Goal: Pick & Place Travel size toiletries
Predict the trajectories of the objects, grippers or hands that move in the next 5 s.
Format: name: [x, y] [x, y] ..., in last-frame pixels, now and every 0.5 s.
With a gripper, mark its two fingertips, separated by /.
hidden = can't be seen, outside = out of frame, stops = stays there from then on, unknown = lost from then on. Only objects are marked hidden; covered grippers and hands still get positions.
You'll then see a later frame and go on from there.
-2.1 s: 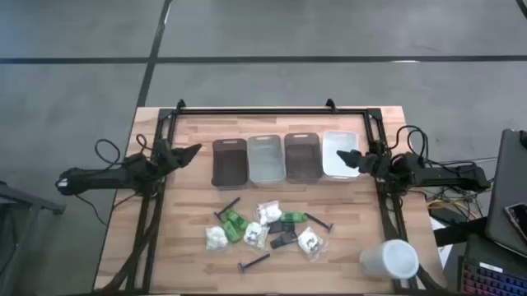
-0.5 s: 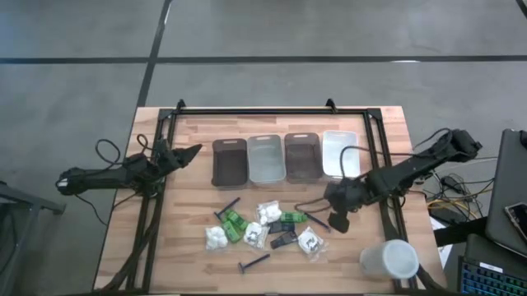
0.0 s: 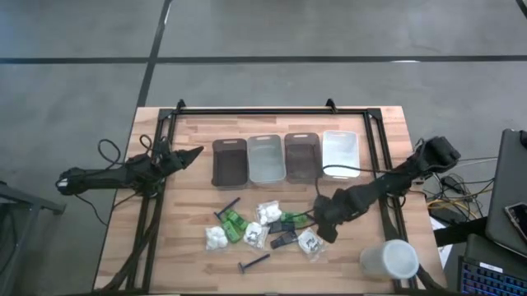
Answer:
dark blue razor: [319, 223] hidden hidden hidden hidden [331, 194] [345, 153] [338, 157] [333, 160] stops
robot's right gripper: [322, 229]/[329, 212] [316, 228]/[322, 215] [319, 225]/[321, 220] [318, 224]/[319, 223] [326, 216]/[327, 215] [330, 196]/[331, 195] [344, 158]/[345, 158] [337, 159]/[341, 159] [326, 162]/[335, 160] [312, 195]/[319, 186] [309, 221]/[313, 210]

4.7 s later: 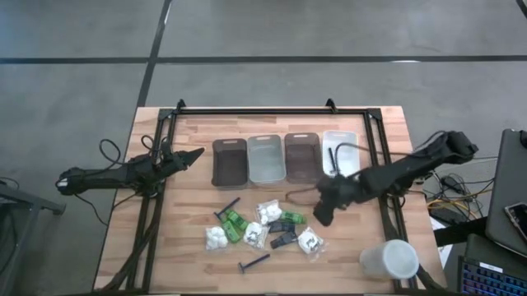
small green bottle: [293, 217] [293, 217] [293, 217] hidden [293, 186] [286, 170] [279, 157] [278, 157] [278, 158] [278, 161] [279, 163]
robot's left gripper: [205, 151]/[206, 151] [205, 151]/[206, 151] [205, 151]/[206, 151] [205, 151]/[206, 151] [205, 151]/[206, 151] [205, 151]/[206, 151] [205, 151]/[206, 151] [204, 149]/[205, 149] [202, 146]/[203, 145] [210, 148]/[208, 147] [232, 143]/[236, 145]
robot's right gripper: [314, 211]/[319, 201] [304, 225]/[307, 211] [294, 227]/[298, 210] [295, 220]/[298, 210] [296, 214]/[298, 209] [289, 164]/[293, 162] [272, 164]/[276, 163] [275, 163]/[279, 161] [275, 163]/[279, 162] [277, 166]/[280, 165] [278, 171]/[282, 169]

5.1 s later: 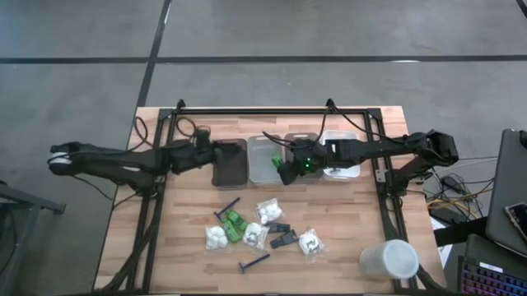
small green bottle: [279, 164] [279, 167] [280, 169] [280, 169] [280, 169] [280, 169] [275, 165] [253, 148] [230, 144] [226, 160] [228, 169]
robot's left gripper: [237, 141]/[242, 143] [262, 154]/[266, 153] [274, 164]/[280, 163] [276, 161]/[281, 161] [278, 166]/[282, 165] [279, 165]/[282, 165] [277, 162]/[280, 163] [266, 147]/[269, 148] [221, 136]/[226, 138] [223, 152]/[227, 155] [228, 162]/[231, 165]
robot's right gripper: [278, 172]/[282, 170] [278, 174]/[282, 171] [280, 176]/[285, 173] [280, 177]/[284, 174] [281, 177]/[285, 174] [280, 177]/[285, 174] [282, 179]/[289, 173] [289, 165]/[299, 157] [290, 163]/[301, 156] [286, 170]/[296, 164] [286, 171]/[296, 164]

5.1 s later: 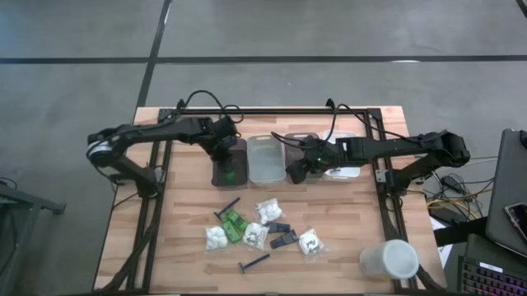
small green bottle: [228, 171] [222, 165] [222, 164] stops
robot's left gripper: [229, 161]/[232, 165] [227, 149]/[234, 157] [228, 145]/[234, 153] [225, 179]/[230, 188] [214, 201]/[220, 209] [205, 207]/[212, 214] [207, 204]/[213, 212] [218, 204]/[223, 213] [222, 208]/[226, 217] stops
robot's right gripper: [286, 171]/[296, 164] [286, 171]/[297, 164] [286, 171]/[297, 164] [288, 178]/[297, 170] [296, 192]/[306, 183] [306, 212]/[317, 202] [311, 222]/[323, 216] [305, 223]/[317, 220] [307, 237]/[319, 230] [316, 246]/[328, 239] [316, 245]/[327, 239]

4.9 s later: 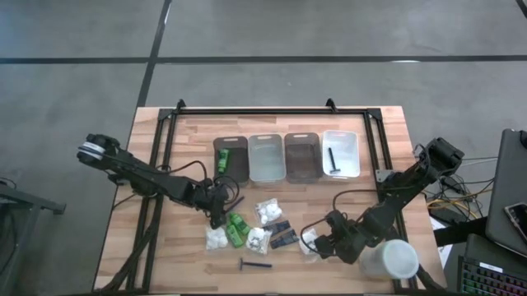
dark blue razor: [231, 207] [232, 209] [232, 208] [232, 206] [233, 203] [237, 194] [246, 180] [259, 181] [265, 183] stops
robot's left gripper: [222, 204]/[226, 214] [222, 209]/[226, 219] [225, 206]/[230, 215] [228, 209]/[230, 213] [221, 214]/[221, 215] [229, 205]/[230, 206] [238, 186]/[238, 187] [253, 193]/[253, 194] [259, 191]/[259, 192] [259, 189]/[259, 190] [260, 184]/[260, 188]
robot's right gripper: [316, 245]/[327, 239] [316, 246]/[327, 239] [315, 245]/[328, 238] [314, 242]/[323, 237] [293, 229]/[300, 223] [275, 207]/[279, 200] [267, 188]/[268, 178] [262, 177]/[266, 165] [263, 178]/[266, 168] [264, 175]/[265, 171] [265, 174]/[265, 174]

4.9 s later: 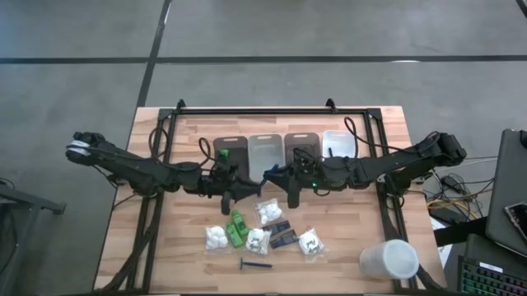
dark blue razor: [267, 179] hidden hidden [337, 155] [342, 160] stops
robot's left gripper: [260, 186]/[260, 188] [259, 182]/[258, 191] [241, 186]/[244, 195] [239, 186]/[243, 196] [239, 186]/[242, 196] [237, 188]/[241, 198] [237, 191]/[240, 201] [237, 190]/[240, 201] [236, 188]/[240, 198] [225, 190]/[229, 200] [215, 205]/[216, 217]
robot's right gripper: [265, 174]/[265, 173] [272, 174]/[272, 173] [325, 155]/[327, 155] [336, 149]/[338, 149] [335, 153]/[342, 153] [320, 154]/[332, 153] [310, 143]/[315, 143] [310, 133]/[314, 133] [309, 135]/[314, 136] [301, 162]/[309, 160] [293, 182]/[303, 177]

